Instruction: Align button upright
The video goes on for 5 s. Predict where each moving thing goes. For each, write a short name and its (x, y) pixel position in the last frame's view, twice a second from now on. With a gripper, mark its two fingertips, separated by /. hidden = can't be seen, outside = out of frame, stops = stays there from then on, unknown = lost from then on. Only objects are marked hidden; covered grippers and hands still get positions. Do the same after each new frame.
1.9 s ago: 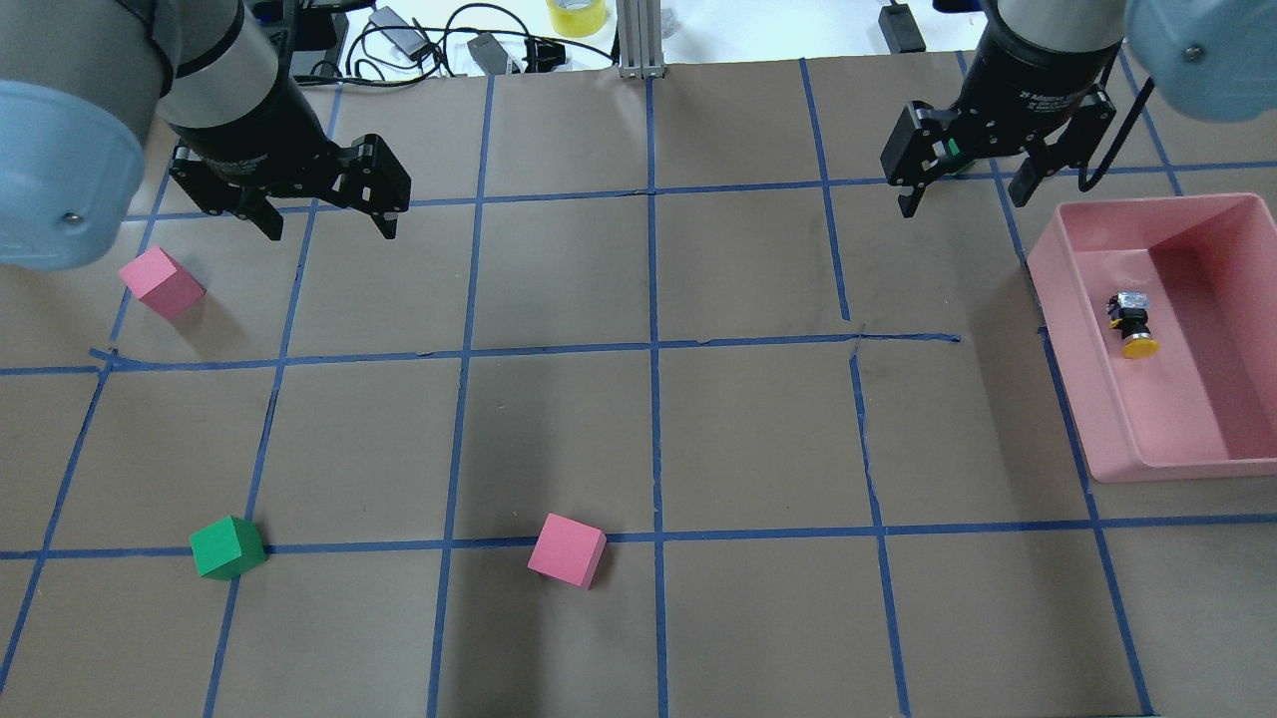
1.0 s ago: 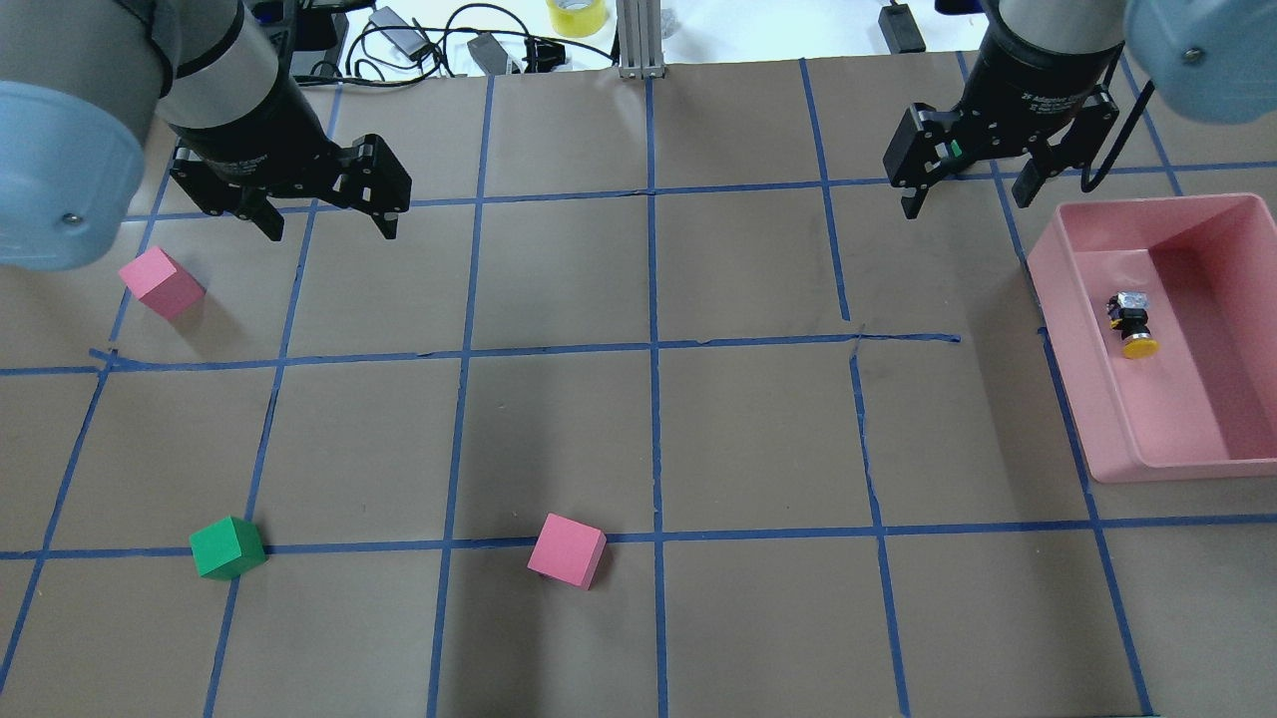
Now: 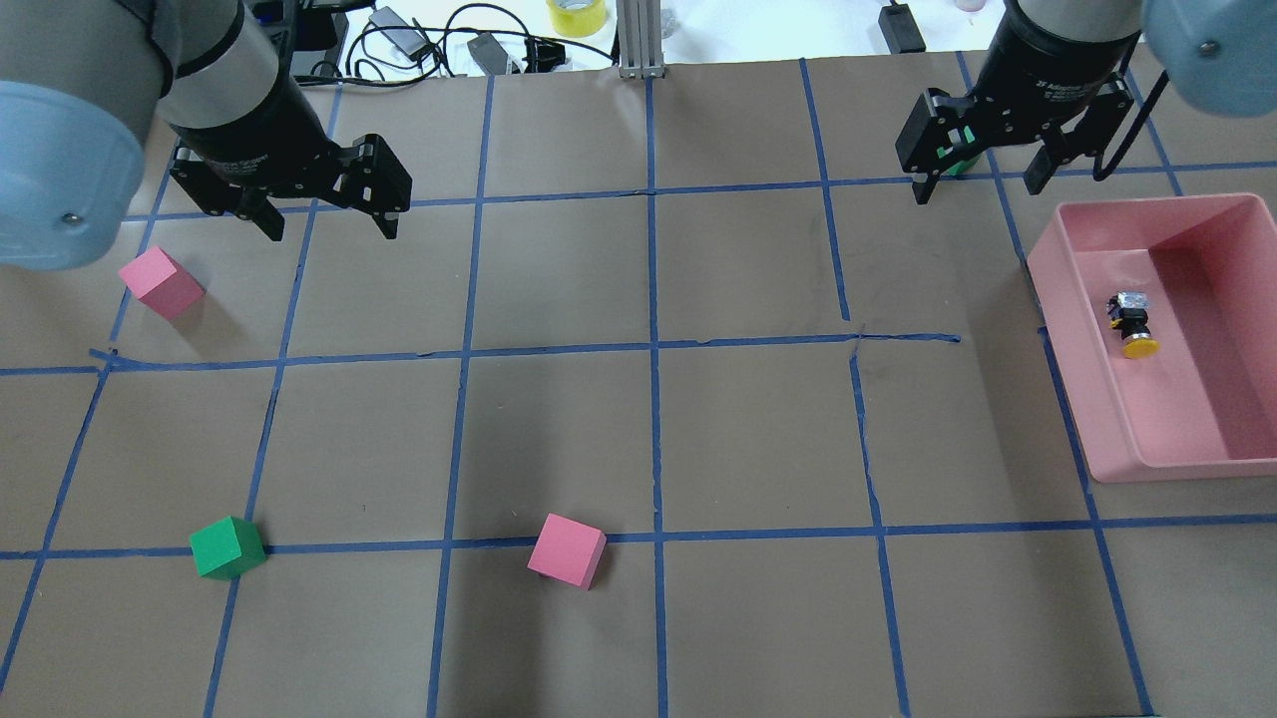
yellow and black push button: (1133, 325) (1133, 325) (1133, 325) (1133, 325) (1133, 325) (1133, 325) (1139, 322) (1151, 316) (1168, 302) (1200, 248) (1044, 193)
robot's right gripper: (924, 195)/(1027, 187) (992, 178)/(1095, 176) (1130, 198)/(1228, 194) (1151, 256)/(1236, 249) (1125, 301)/(1202, 297) (1117, 326)/(1192, 322) (1107, 344)/(1180, 340) (1119, 351)/(1163, 348) (1153, 318)/(1187, 317) (1182, 268)/(1220, 268) (1033, 206)/(1073, 205)

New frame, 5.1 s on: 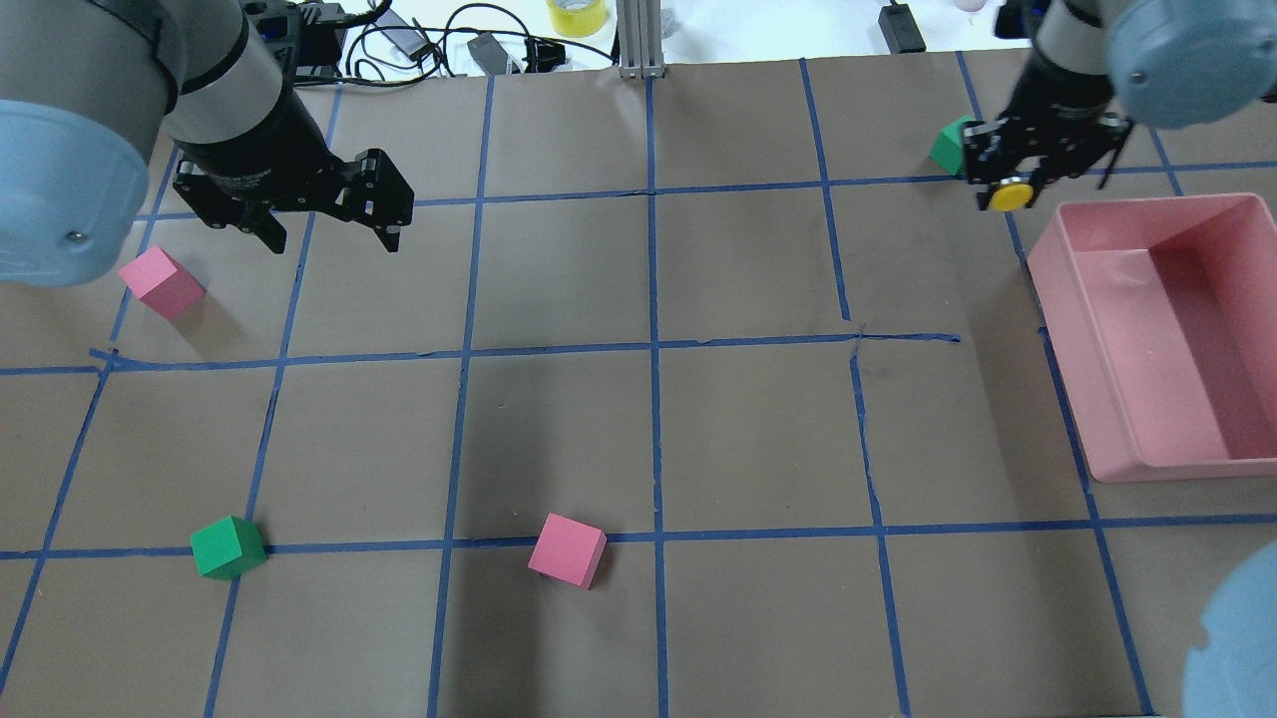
yellow and black push button: (1008, 182) (801, 211) (662, 249) (638, 273) (631, 282) stops
robot's left gripper: (286, 245)/(391, 243) (286, 245)/(390, 243) (286, 245)/(390, 243) (286, 246)/(390, 243) (286, 246)/(390, 244) (286, 246)/(390, 244) (286, 247)/(390, 245) (297, 248)/(398, 245) (354, 244)/(445, 239) (476, 263)/(556, 252) (545, 293)/(619, 284)
robot's right gripper: (977, 203)/(1016, 201) (752, 229)/(785, 228) (650, 265)/(680, 264) (628, 290)/(658, 290) (620, 298)/(649, 299) (611, 292)/(661, 293) (630, 236)/(704, 240) (721, 201)/(806, 212) (787, 189)/(882, 198) (809, 210)/(905, 209) (827, 206)/(922, 206)

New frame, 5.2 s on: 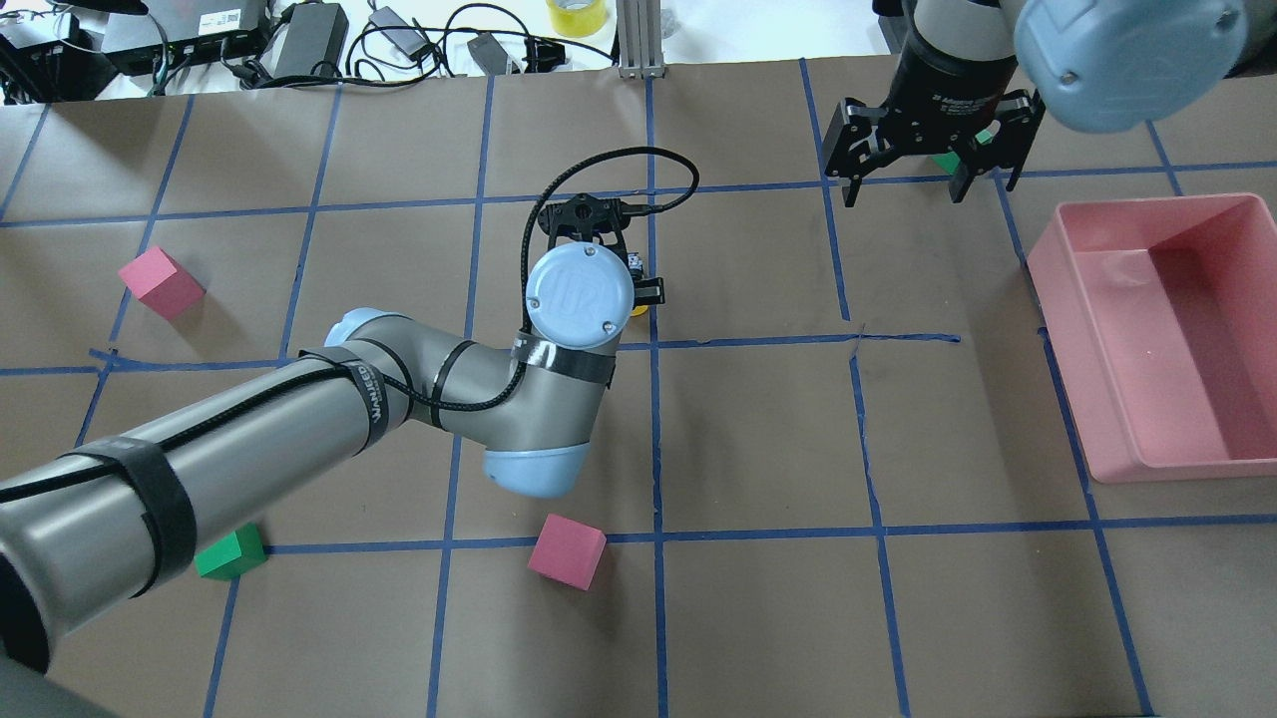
yellow and black push button: (631, 285) hidden hidden hidden hidden hidden hidden (620, 269) (648, 304) (661, 322) (659, 323)
robot's left gripper: (562, 300)/(634, 292) (585, 309)/(645, 303) (603, 303)/(662, 299) (611, 297)/(668, 297) (614, 294)/(663, 294) (620, 301)/(649, 301) (620, 264)/(650, 264) (596, 253)/(628, 251) (643, 315)/(672, 299) (658, 337)/(684, 318) (645, 327)/(669, 307)
robot's right gripper: (848, 199)/(947, 196) (886, 188)/(989, 179) (890, 189)/(993, 177) (892, 192)/(995, 180) (897, 196)/(1001, 183) (903, 195)/(1007, 181) (886, 186)/(989, 175) (864, 186)/(965, 179) (865, 186)/(966, 180) (864, 195)/(964, 188) (863, 197)/(963, 190)

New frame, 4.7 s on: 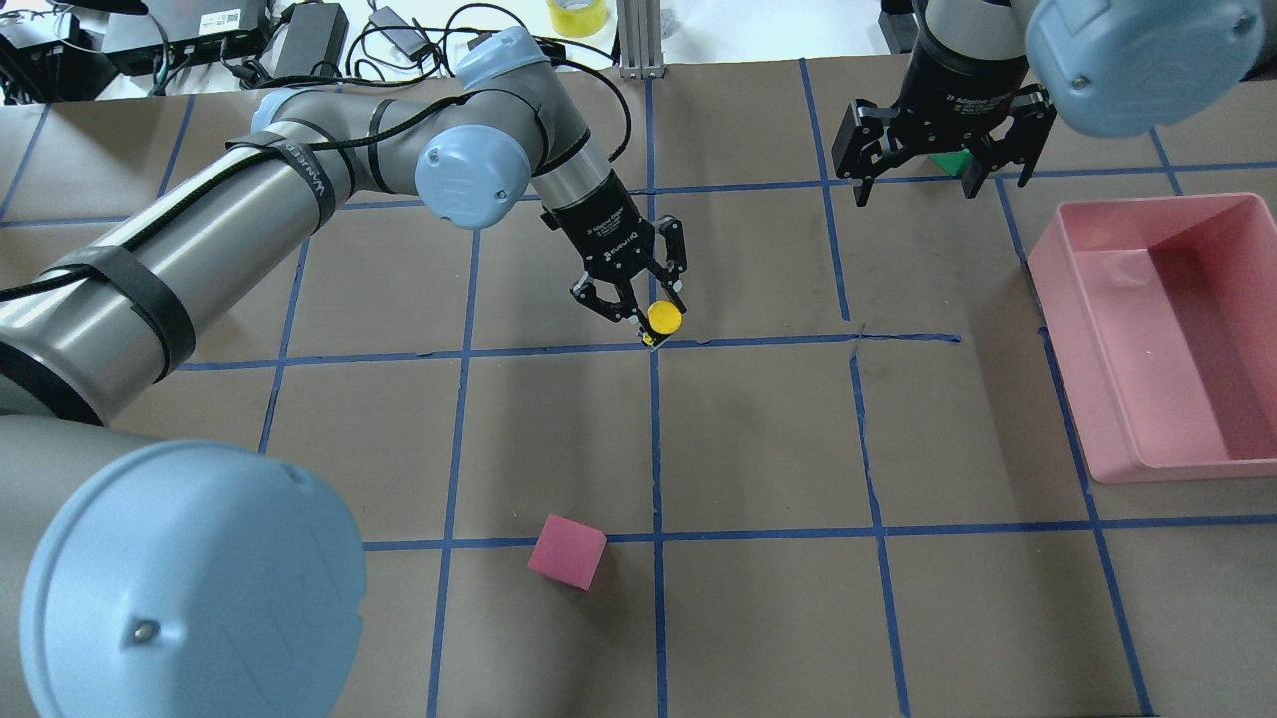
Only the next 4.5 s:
robot's left gripper: (653, 331)/(678, 312) (649, 328)/(673, 307) (646, 334)/(670, 314) (646, 337)/(670, 317) (631, 328)/(679, 288) (555, 288)/(619, 243) (397, 230)/(480, 201) (316, 207)/(416, 198) (312, 214)/(413, 207) (313, 216)/(413, 208)
robot's right gripper: (864, 197)/(963, 191) (874, 194)/(974, 184) (895, 180)/(1000, 167) (858, 178)/(957, 174) (856, 187)/(954, 187) (855, 195)/(954, 194) (856, 204)/(956, 204) stops

